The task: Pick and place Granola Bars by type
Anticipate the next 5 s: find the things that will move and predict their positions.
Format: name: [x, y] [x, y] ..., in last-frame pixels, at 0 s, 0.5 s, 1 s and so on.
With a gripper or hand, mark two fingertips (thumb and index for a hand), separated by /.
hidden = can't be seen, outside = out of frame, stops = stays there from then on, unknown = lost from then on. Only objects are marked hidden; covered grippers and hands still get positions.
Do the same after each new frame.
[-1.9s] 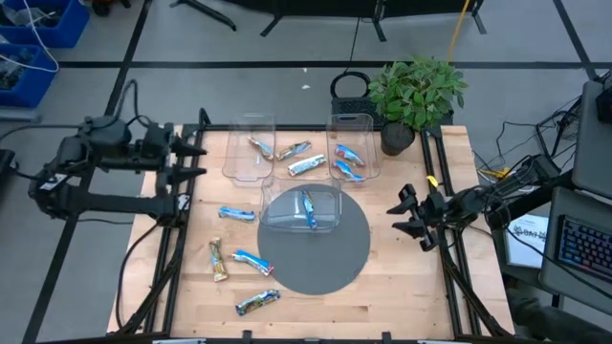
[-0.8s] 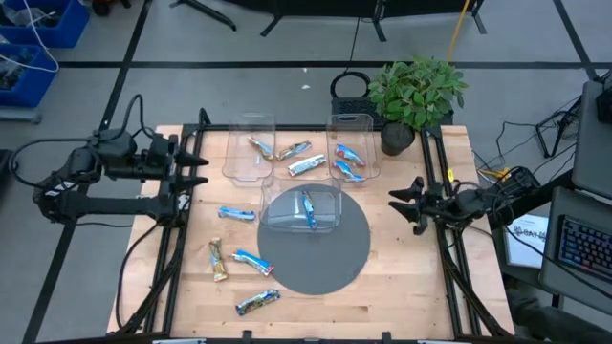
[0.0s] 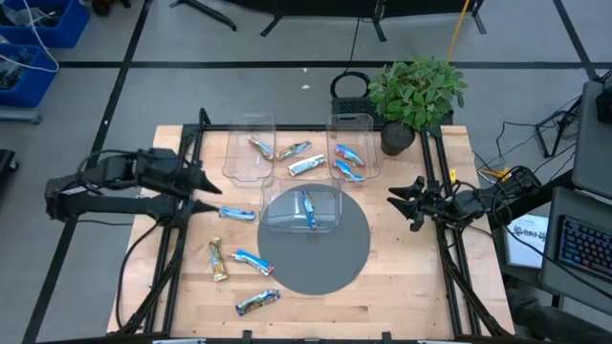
gold granola bar: [218, 260] [218, 260] [218, 260] [218, 260] [218, 260] [218, 260] [218, 260] [218, 261] [226, 250] [234, 209] [245, 135]
robot's left gripper: [224, 194]/[220, 210] [227, 219]/[222, 235] [233, 229]/[229, 246] [232, 248]/[226, 264] [223, 262]/[211, 277] [225, 258]/[212, 270] [220, 262]/[211, 270] [217, 268]/[216, 268] [215, 267]/[215, 267] [242, 209]/[242, 209] [244, 133]/[244, 133]

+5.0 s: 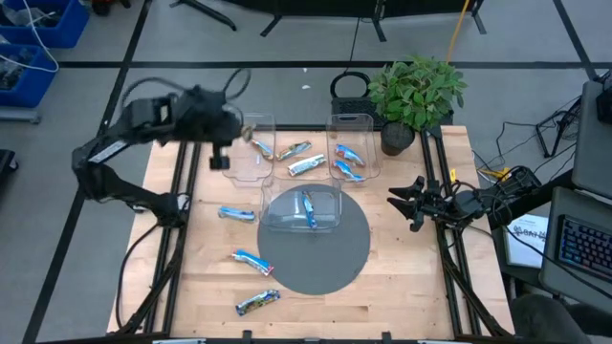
gold granola bar: [245, 135] hidden hidden hidden [255, 149] [254, 155] stops
human hand: outside outside [207, 341]/[210, 326] [211, 342]/[215, 330] [215, 342]/[219, 333] [217, 342]/[222, 334] [218, 342]/[224, 334] [217, 342]/[222, 331] [214, 342]/[218, 329] outside outside
robot's left gripper: [244, 133]/[244, 133] [244, 114]/[244, 115] [249, 118]/[249, 118] [251, 137]/[251, 137] [250, 151]/[250, 152] [250, 160]/[250, 160] [255, 160]/[254, 162] [255, 155]/[251, 165] [254, 129]/[252, 144] [249, 85]/[259, 102] [254, 83]/[268, 95]

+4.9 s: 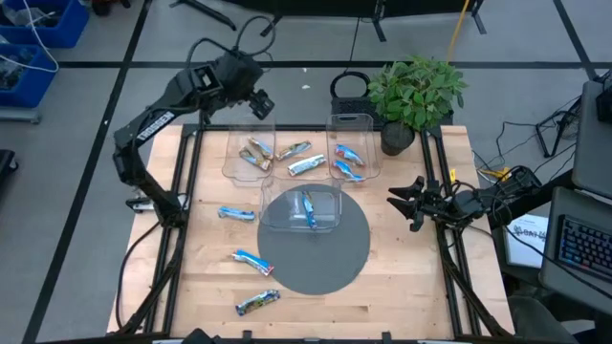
robot's left gripper: [249, 78]/[264, 91] [272, 103]/[285, 114] [279, 110]/[291, 122] [285, 119]/[295, 131] [286, 128]/[294, 141] [287, 137]/[294, 149] [284, 142]/[291, 154] [285, 145]/[291, 157] [286, 149]/[292, 161] [286, 149]/[291, 159] [290, 155]/[290, 155]

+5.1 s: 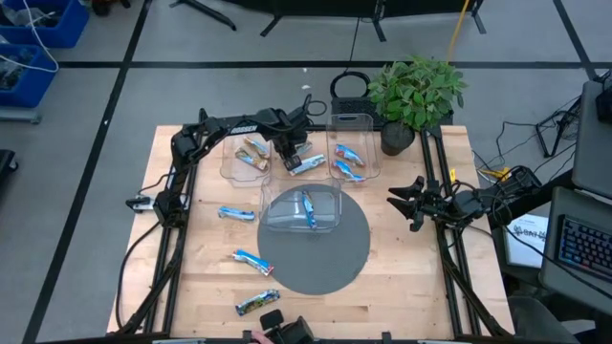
gold and blue granola bar: [295, 151] [295, 152] [300, 136] [293, 127] [276, 141] [254, 168] [248, 168] [248, 160] [248, 166] [248, 170] [249, 171]
robot's left gripper: [290, 155]/[290, 155] [287, 153]/[287, 153] [292, 137]/[292, 137] [278, 128]/[278, 128] [267, 142]/[267, 142] [239, 165]/[239, 165] [238, 161]/[238, 161] [241, 152]/[241, 152] [243, 158]/[243, 158] [243, 168]/[243, 168] [242, 164]/[242, 165]

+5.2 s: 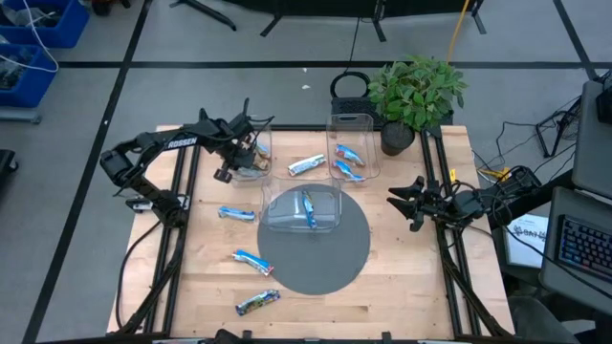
robot's left gripper: [243, 164]/[242, 166] [247, 152]/[243, 160] [253, 125]/[255, 139] [259, 109]/[268, 121] [282, 107]/[293, 117] [294, 118]/[304, 127] [299, 135]/[307, 145] [300, 145]/[307, 155] [295, 155]/[302, 165] [295, 160]/[301, 170] [294, 164]/[300, 174]

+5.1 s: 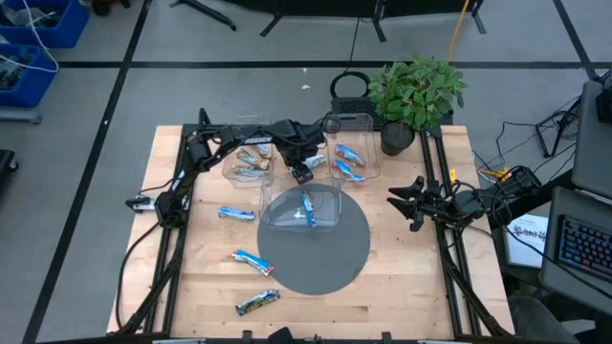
white and blue granola bar: [307, 164] [307, 163] [306, 160] [312, 144] [310, 131] [294, 129] [269, 132] [257, 145] [252, 154] [250, 157] [251, 160]
robot's left gripper: [294, 164]/[299, 174] [297, 169]/[297, 170] [296, 170]/[296, 170] [299, 152]/[299, 152] [298, 137]/[298, 138] [281, 137]/[281, 138] [255, 141]/[256, 141] [241, 140]/[241, 141] [237, 141]/[237, 141] [238, 147]/[238, 147] [241, 151]/[241, 151]

